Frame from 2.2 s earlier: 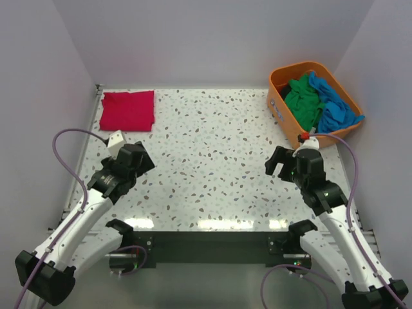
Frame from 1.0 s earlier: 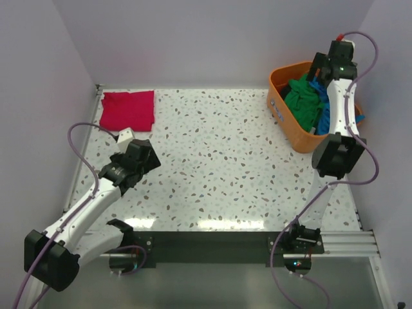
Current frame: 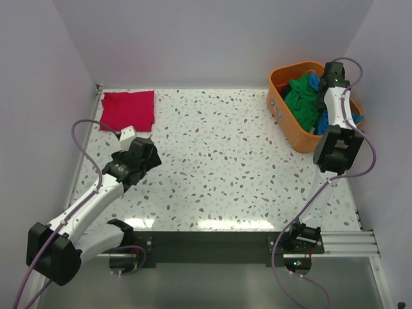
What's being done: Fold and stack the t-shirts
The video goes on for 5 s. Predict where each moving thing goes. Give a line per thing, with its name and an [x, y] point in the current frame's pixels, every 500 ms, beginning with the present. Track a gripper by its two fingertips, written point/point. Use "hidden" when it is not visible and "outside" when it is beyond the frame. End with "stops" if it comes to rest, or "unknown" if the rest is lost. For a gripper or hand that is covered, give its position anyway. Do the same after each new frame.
blue t-shirt: [335, 107] [334, 105] [331, 106] [326, 112] [326, 113] [326, 113] [326, 113] [339, 94] [335, 80] [205, 126] [181, 134]
robot's right gripper: [325, 109]/[329, 110] [338, 89]/[339, 90] [330, 85]/[331, 85] [315, 98]/[330, 101] [311, 104]/[324, 107] [316, 116]/[328, 119] [317, 119]/[325, 121] [357, 82]/[357, 82] outside [175, 56]/[175, 56] [261, 135]/[265, 135]

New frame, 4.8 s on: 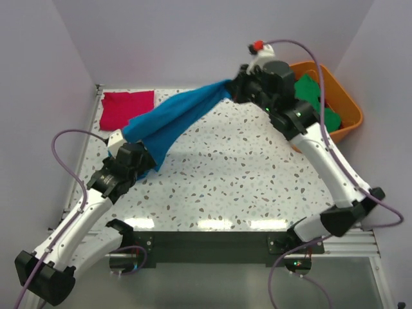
blue t-shirt: [164, 124] [216, 153] [216, 153] [216, 153] [211, 159] [201, 161] [201, 163] [201, 164] [201, 158] [204, 148] [212, 147]
robot's left gripper: [128, 169]/[149, 158] [135, 172]/[156, 162] [158, 167]/[175, 159] [165, 167]/[174, 163] [171, 164]/[171, 164] [158, 161]/[158, 161] [156, 170]/[156, 170] [156, 171]/[156, 171] [152, 165]/[152, 165] [104, 109]/[104, 109] [38, 113]/[38, 113]
robot's right gripper: [227, 85]/[227, 85] [254, 152]/[277, 155] [185, 162]/[202, 151] [187, 159]/[193, 155] [197, 159]/[198, 158] [206, 177]/[209, 175] [192, 176]/[199, 170] [189, 173]/[191, 170] [202, 147]/[202, 147] [294, 83]/[294, 83] [370, 76]/[370, 76]

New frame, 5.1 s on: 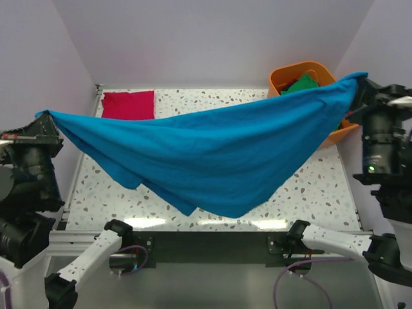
blue t-shirt: [214, 147] [214, 153] [210, 155] [210, 155] [210, 155] [210, 155] [209, 155] [206, 154] [203, 152] [200, 143] [193, 135]
robot's left gripper: [47, 110]/[47, 110] [112, 137]/[131, 125] [132, 164]/[151, 153] [148, 165]/[156, 160] [150, 158]/[155, 155] [152, 158]/[152, 158] [144, 147]/[144, 147] [139, 160]/[139, 160] [137, 165]/[137, 165] [111, 115]/[111, 115] [2, 92]/[2, 92]
robot's right gripper: [358, 73]/[358, 73] [260, 92]/[262, 92] [245, 124]/[268, 123] [243, 165]/[264, 166] [243, 168]/[264, 169] [243, 168]/[265, 169] [235, 189]/[256, 187] [239, 197]/[257, 195] [256, 182]/[256, 182] [292, 124]/[292, 124] [359, 99]/[359, 99]

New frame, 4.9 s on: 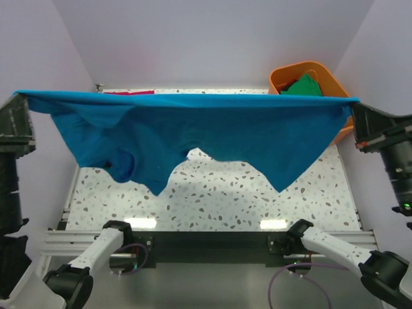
blue t-shirt: [193, 131] [191, 160] [199, 179] [205, 176] [205, 178] [207, 182] [208, 185] [208, 185] [207, 188] [207, 188] [203, 184]
robot's left gripper: [18, 90]/[18, 90] [45, 75]/[45, 75] [142, 114]/[142, 114] [150, 111]/[150, 111] [145, 130]/[145, 130] [145, 151]/[145, 151] [151, 167]/[151, 167] [147, 173]/[147, 173] [139, 192]/[150, 184] [143, 168]/[160, 156] [149, 156]/[164, 143]
robot's right gripper: [354, 98]/[354, 98] [328, 104]/[328, 104] [270, 125]/[270, 125] [263, 112]/[263, 112] [265, 117]/[265, 117] [270, 119]/[270, 119] [271, 123]/[271, 123] [274, 123]/[274, 123] [275, 142]/[281, 138] [245, 136]/[264, 128] [240, 149]/[259, 146]

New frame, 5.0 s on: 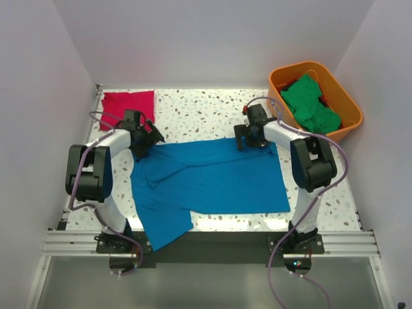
blue t-shirt: [203, 184] [195, 172] [192, 172] [192, 172] [192, 173] [192, 173] [193, 172] [194, 170] [196, 166] stops
robot's left gripper: [148, 154]/[163, 142] [144, 138]/[159, 126] [140, 141]/[156, 129] [132, 147]/[149, 136] [132, 158]/[149, 147] [134, 154]/[151, 142] [132, 162]/[150, 151] [135, 157]/[151, 147] [134, 151]/[152, 140] [132, 197]/[151, 183] [142, 212]/[160, 199]
robot's right gripper: [240, 149]/[259, 146] [251, 142]/[270, 141] [245, 144]/[264, 143] [241, 145]/[260, 142] [245, 157]/[265, 154] [242, 138]/[263, 136] [239, 143]/[258, 143] [245, 137]/[264, 139] [245, 131]/[264, 132] [240, 147]/[261, 147] [244, 151]/[264, 153]

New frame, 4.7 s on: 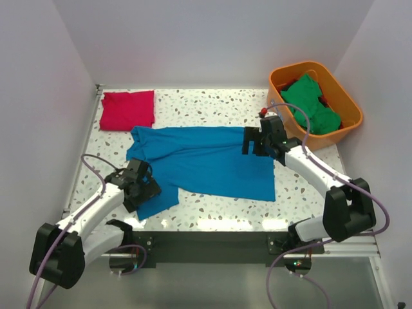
blue t-shirt: [196, 166] [196, 166] [198, 165] [198, 165] [198, 165] [199, 162] [200, 157] [201, 152] stops
robot's left gripper: [139, 207]/[157, 194] [142, 212]/[160, 200] [151, 207]/[151, 207] [151, 206]/[151, 206] [153, 204]/[153, 204] [158, 188]/[158, 188] [153, 165]/[153, 165] [151, 146]/[151, 146] [144, 143]/[144, 143] [132, 137]/[149, 126] [141, 151]/[158, 139]
robot's right gripper: [243, 149]/[264, 150] [246, 151]/[266, 153] [254, 159]/[276, 163] [263, 184]/[284, 193] [265, 196]/[274, 201] [266, 191]/[266, 191] [262, 170]/[262, 170] [264, 158]/[264, 158] [264, 148]/[264, 148] [259, 142]/[268, 145] [245, 141]/[266, 145]

